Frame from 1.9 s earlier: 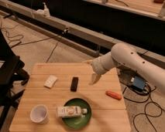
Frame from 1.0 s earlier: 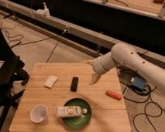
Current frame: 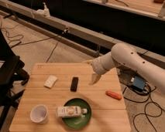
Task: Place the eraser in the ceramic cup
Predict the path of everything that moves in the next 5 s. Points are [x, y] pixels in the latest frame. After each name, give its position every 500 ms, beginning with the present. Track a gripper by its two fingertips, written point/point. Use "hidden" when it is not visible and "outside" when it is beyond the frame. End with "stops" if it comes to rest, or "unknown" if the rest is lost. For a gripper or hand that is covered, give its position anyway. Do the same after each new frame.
robot's right gripper: [90, 84]/[84, 65] [90, 85]/[81, 68] [88, 84]/[75, 71] [83, 81]/[70, 70] [81, 82]/[69, 72] [81, 81]/[70, 72] [81, 84]/[69, 75] [79, 87]/[67, 79] [79, 90]/[68, 82] [77, 90]/[70, 84] [75, 86]/[74, 85]

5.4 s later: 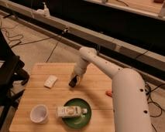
black eraser: [74, 81] [69, 79] [63, 80] [57, 85] [55, 88] [52, 92] [50, 95] [42, 101] [34, 106] [34, 110] [35, 114]
robot's right gripper: [75, 83]/[74, 82] [72, 80]/[71, 79] [64, 81]/[63, 80] [57, 88]/[56, 87] [53, 94]/[52, 93] [53, 94]/[52, 93] [51, 96]/[50, 96] [43, 103]/[42, 102] [34, 109]/[33, 108] [34, 112]/[33, 112] [38, 117]/[31, 115]

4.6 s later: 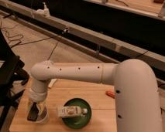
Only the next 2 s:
black eraser: [34, 111] [36, 114] [36, 113] [37, 112] [37, 112]
robot's right gripper: [35, 113]/[33, 113] [40, 118]/[31, 115] [45, 119]/[28, 113] [46, 118]/[29, 111] [47, 113]/[31, 106]

